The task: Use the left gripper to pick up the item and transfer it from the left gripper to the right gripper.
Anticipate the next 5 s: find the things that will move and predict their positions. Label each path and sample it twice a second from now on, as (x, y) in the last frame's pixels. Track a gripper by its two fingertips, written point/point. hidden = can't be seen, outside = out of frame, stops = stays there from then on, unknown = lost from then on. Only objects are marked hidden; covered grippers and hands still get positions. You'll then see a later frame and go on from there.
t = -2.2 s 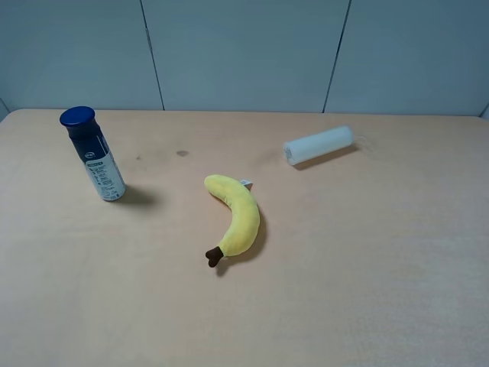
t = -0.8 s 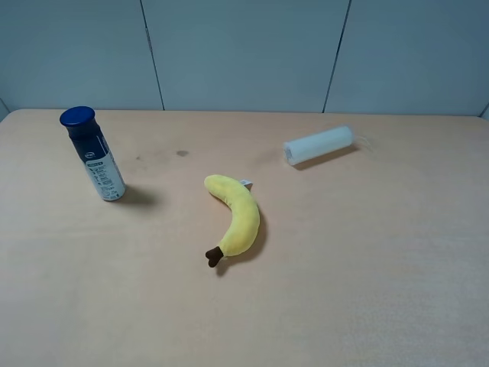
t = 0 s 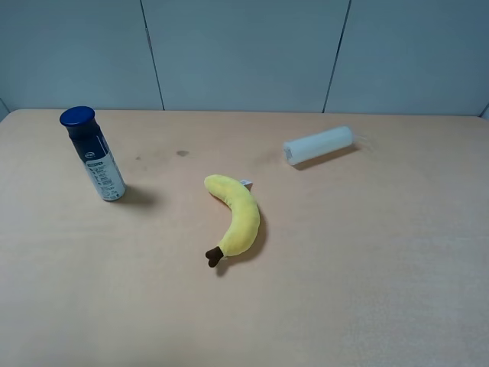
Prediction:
blue and white bottle: (93, 154) (93, 154) (93, 154) (93, 154) (93, 154) (93, 154) (93, 154) (92, 153) (89, 138) (93, 119) (117, 101)
left gripper: outside outside (13, 88)/(55, 90) (37, 124)/(96, 128) (50, 144)/(104, 150) (55, 145)/(102, 154) (67, 145)/(104, 152) (70, 143)/(103, 149) (68, 125)/(100, 131) (73, 105)/(104, 108) (98, 90)/(126, 83)

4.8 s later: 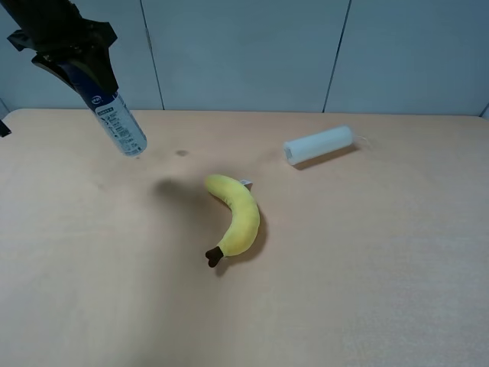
blue and white bottle: (104, 108) (146, 85) (205, 75) (266, 93) (287, 122) (287, 138) (287, 146) stops
left gripper: (84, 96)/(114, 93) (126, 78)/(153, 61) (183, 70)/(208, 45) (242, 89)/(266, 60) (262, 119)/(283, 89) (260, 135)/(281, 107) (259, 142)/(281, 114) stops
right gripper: outside outside outside outside outside outside (384, 176)/(436, 118) (311, 178)/(347, 119) (294, 179)/(326, 127) (293, 178)/(323, 132) (292, 176)/(319, 138)

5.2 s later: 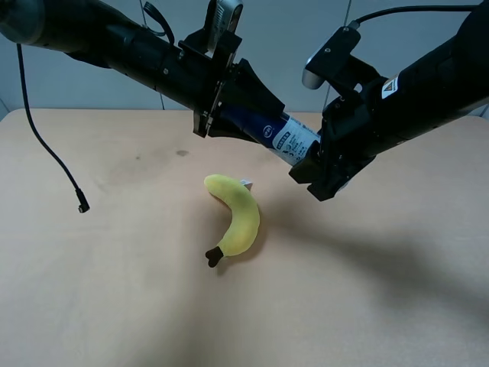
blue and white bottle: (287, 145) (287, 145) (287, 146) (287, 146) (287, 146) (286, 146) (286, 146) (286, 146) (286, 146) (287, 146) (312, 151)
left gripper: (261, 141)/(283, 112) (258, 141)/(295, 84) (243, 138)/(278, 84) (194, 110)/(225, 61) (131, 57)/(158, 7) outside outside outside outside outside outside
right gripper: (292, 176)/(318, 140) (293, 182)/(319, 144) (293, 182)/(319, 145) (293, 183)/(319, 145) (293, 183)/(319, 145) (291, 183)/(317, 145) (291, 183)/(317, 145) (290, 183)/(316, 145) (290, 183)/(316, 145) (291, 183)/(317, 146) (310, 185)/(340, 156)

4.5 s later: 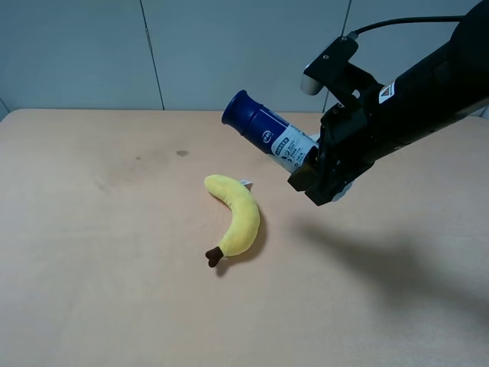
blue and white bottle: (286, 146) (311, 151) (337, 155) (363, 160) (366, 179) (367, 199) (366, 212) (364, 216) stops
right gripper: (290, 183)/(316, 145) (309, 184)/(339, 156) (328, 186)/(363, 166) (347, 188)/(386, 177) (352, 206)/(389, 194) (357, 224)/(392, 211) (353, 233)/(398, 218) (353, 228)/(410, 209) (383, 203)/(440, 186) (419, 183)/(475, 167) outside

